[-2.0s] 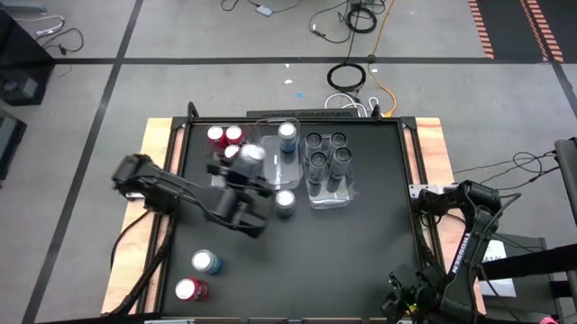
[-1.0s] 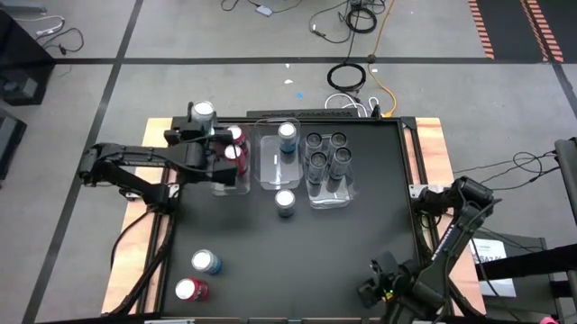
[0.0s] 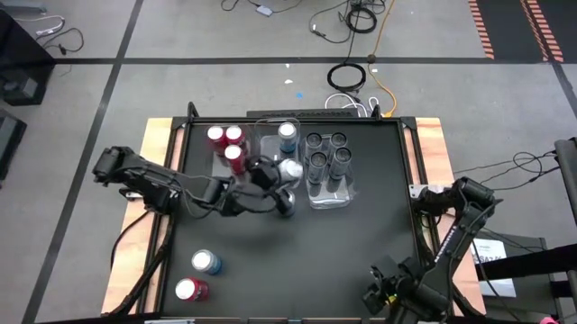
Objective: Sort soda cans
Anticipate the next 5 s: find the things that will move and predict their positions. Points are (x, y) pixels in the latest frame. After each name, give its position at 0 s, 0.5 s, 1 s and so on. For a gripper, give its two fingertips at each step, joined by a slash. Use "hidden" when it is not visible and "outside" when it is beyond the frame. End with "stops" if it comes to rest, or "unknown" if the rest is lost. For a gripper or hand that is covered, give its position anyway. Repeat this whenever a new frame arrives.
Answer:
blue and silver soda can: (287, 175) (285, 167) (283, 160) (281, 153) (284, 153) stops
robot's left gripper: (283, 160)/(298, 177) (295, 144)/(306, 162) (283, 134)/(290, 149) (284, 138)/(287, 153) (287, 143)/(291, 157) (288, 143)/(294, 157) (292, 142)/(297, 156) stops
robot's right gripper: (372, 285)/(385, 276) (373, 289)/(386, 280) (367, 287)/(382, 280) (356, 276)/(371, 271) stops

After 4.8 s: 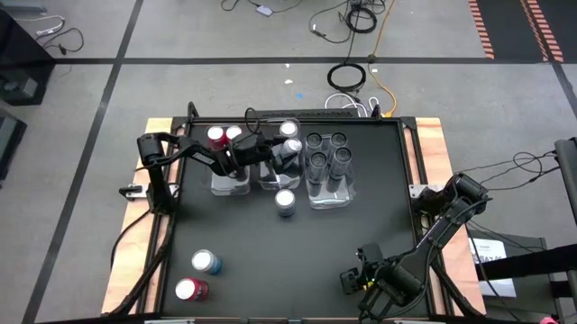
robot's left gripper: (290, 139)/(298, 153) (290, 137)/(297, 152) (287, 136)/(294, 152) (281, 130)/(289, 148) (266, 146)/(273, 163) (268, 149)/(275, 166) (269, 147)/(277, 164) (271, 146)/(279, 163) (271, 148)/(279, 165) (270, 147)/(278, 163) (266, 141)/(275, 157)
robot's right gripper: (352, 274)/(368, 270) (352, 274)/(368, 270) (352, 274)/(368, 270) (350, 272)/(365, 267) (351, 271)/(366, 265) (348, 270)/(363, 264) (348, 270)/(363, 264) (348, 270)/(363, 265) (348, 270)/(363, 265) (348, 270)/(363, 264) (347, 265)/(361, 258)

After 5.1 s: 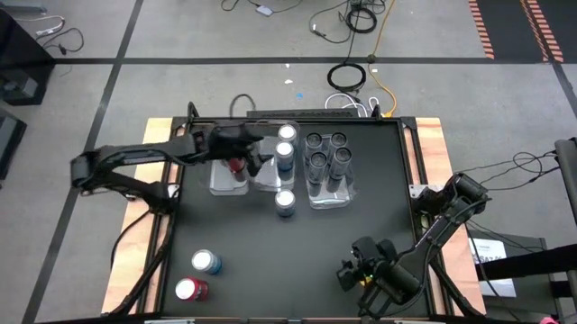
robot's left gripper: (265, 139)/(274, 157) (244, 164)/(239, 185) (232, 190)/(225, 211) (209, 176)/(207, 198) stops
robot's right gripper: (344, 261)/(358, 253) (333, 249)/(345, 238) (300, 237)/(309, 224) (273, 196)/(283, 184) (278, 195)/(291, 187) (278, 198)/(292, 191) (279, 199)/(292, 192) (277, 203)/(294, 191) (275, 203)/(295, 192) (276, 205)/(295, 193) (279, 206)/(296, 196)

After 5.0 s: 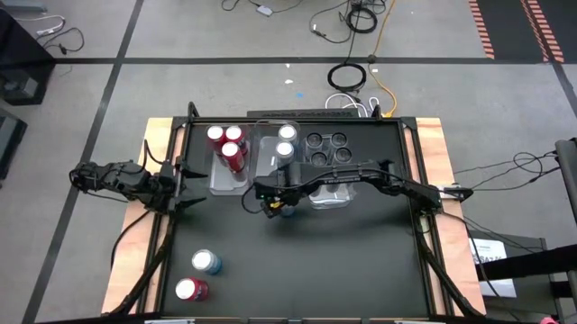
blue and silver soda can: (285, 157) (285, 157) hidden hidden (285, 157) (285, 157) hidden hidden hidden (274, 151) (272, 151)
blue and silver soda can: (285, 202) (285, 204) (278, 172) (278, 168) (278, 166) (278, 167) (278, 167) (284, 169) (281, 170) stops
robot's right gripper: (279, 206)/(296, 196) (280, 207)/(293, 199) (267, 176)/(280, 166) (264, 163)/(276, 152) (269, 172)/(279, 160) (269, 174)/(282, 160) (266, 168)/(280, 154) (287, 172)/(290, 168) (284, 174)/(284, 174) (270, 173)/(270, 173) (273, 177)/(273, 177)

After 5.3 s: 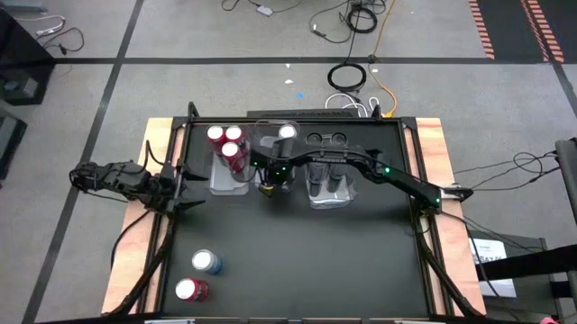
blue and silver soda can: (279, 168) (274, 167) (275, 166) (276, 164) (275, 163) (275, 162) (274, 161) (273, 160) (271, 161) (267, 158) (265, 156)
robot's right gripper: (278, 180)/(278, 180) (265, 173)/(265, 173) (265, 171)/(265, 171) (283, 166)/(283, 166) (276, 157)/(276, 157) (282, 156)/(282, 156) (279, 156)/(279, 156) (282, 155)/(282, 155) (268, 174)/(268, 174) (270, 161)/(270, 161) (274, 159)/(274, 159)

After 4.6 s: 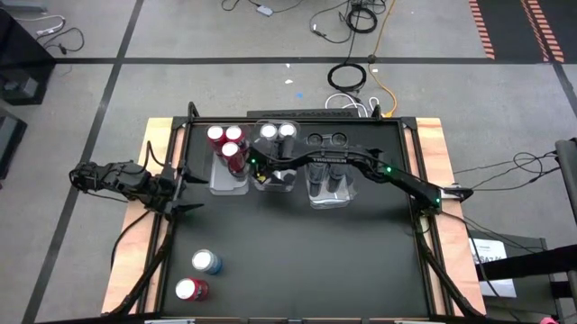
robot's left gripper: (209, 184)/(204, 206) (209, 184)/(204, 206) (213, 177)/(212, 196) (230, 181)/(232, 203) (224, 185)/(240, 198) (212, 216)/(230, 229) (218, 210)/(235, 225) (219, 209)/(237, 225) (226, 215)/(241, 233) (214, 228)/(231, 243) (205, 244)/(222, 258)
robot's right gripper: (271, 158)/(271, 158) (274, 158)/(274, 158) (273, 189)/(273, 189) (287, 229)/(287, 229) (335, 243)/(335, 243) (346, 254)/(346, 254) stops

